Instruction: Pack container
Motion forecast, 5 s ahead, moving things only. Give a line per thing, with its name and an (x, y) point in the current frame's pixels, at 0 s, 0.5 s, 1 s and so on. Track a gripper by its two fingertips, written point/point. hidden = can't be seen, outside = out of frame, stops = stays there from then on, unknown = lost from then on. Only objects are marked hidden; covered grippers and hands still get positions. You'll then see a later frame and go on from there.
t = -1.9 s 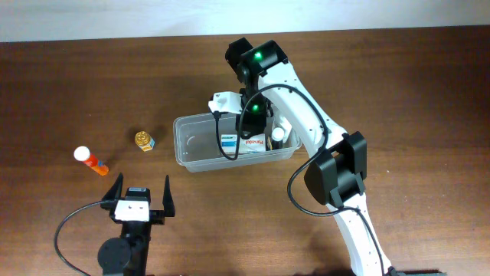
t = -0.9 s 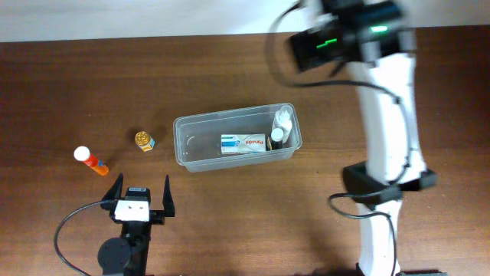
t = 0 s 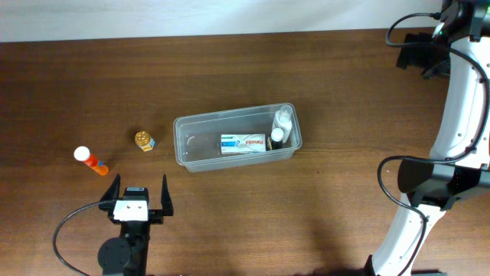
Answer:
small gold-lidded jar: (145, 141) (145, 141) hidden (145, 141) (145, 141) (145, 141) (145, 141) (145, 141) (145, 141) (145, 141) (141, 129)
robot's left gripper: (120, 175)/(163, 176) (132, 169)/(175, 176) (120, 123)/(165, 132) (135, 116)/(173, 121) (111, 119)/(150, 117) (125, 134)/(159, 131) (133, 141)/(163, 138) (136, 140)/(156, 138) (139, 143)/(159, 142) (141, 143)/(154, 143) (138, 132)/(151, 132)

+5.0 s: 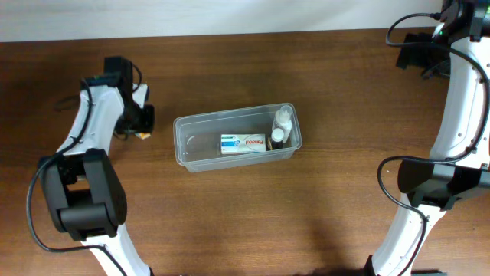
small gold-lidded jar: (141, 129) hidden hidden hidden hidden hidden hidden hidden (200, 136) stops
robot's left gripper: (138, 132)/(151, 132) (155, 105)/(169, 106) (186, 108)/(200, 112) (196, 130)/(209, 134) (196, 140)/(209, 144) (193, 137)/(206, 141) (191, 136)/(208, 141) (190, 135)/(209, 141) (176, 119)/(206, 126) (86, 141)/(129, 128) (65, 158)/(104, 137)

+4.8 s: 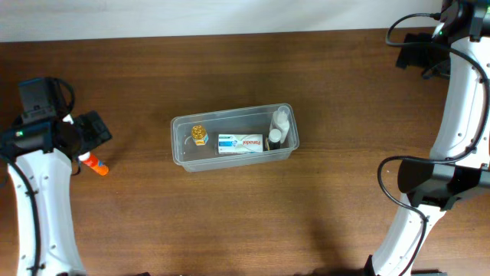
orange tube with white cap: (91, 160) (91, 160) (91, 160) (93, 157) (99, 153) (127, 133) (152, 114) hidden (189, 139) (187, 140) (185, 142)
robot's left gripper: (58, 155)/(99, 133) (73, 162)/(110, 142) (79, 162)/(106, 146) (90, 155)/(97, 152) (94, 154)/(102, 150) (119, 124)/(128, 122) (169, 112)/(178, 113) (184, 122)/(193, 125) (189, 133)/(197, 136) (187, 139)/(195, 141) (183, 136)/(192, 138)

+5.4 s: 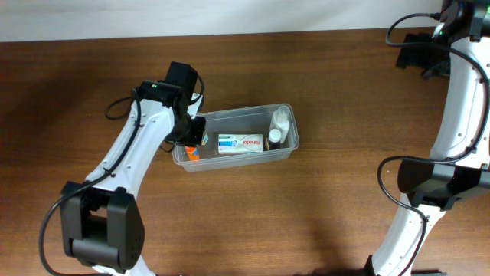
robot's left gripper: (186, 141)/(195, 142) (181, 140)/(199, 142) (177, 132)/(203, 136) (134, 108)/(179, 110) (70, 151)/(126, 136) (87, 195)/(135, 175) (86, 197)/(134, 176) (93, 155)/(142, 146) (115, 166)/(160, 166) (116, 175)/(160, 174) (121, 175)/(164, 174)

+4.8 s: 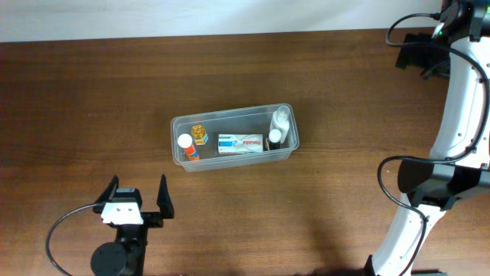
robot's right gripper: (404, 65)/(448, 76) (404, 65)/(448, 76) (404, 65)/(448, 76) (404, 65)/(448, 76) (382, 62)/(426, 69) (354, 107)/(405, 105) (382, 93)/(439, 97) (381, 114)/(427, 120) (359, 156)/(399, 158) (346, 166)/(383, 166) (346, 167)/(383, 167)

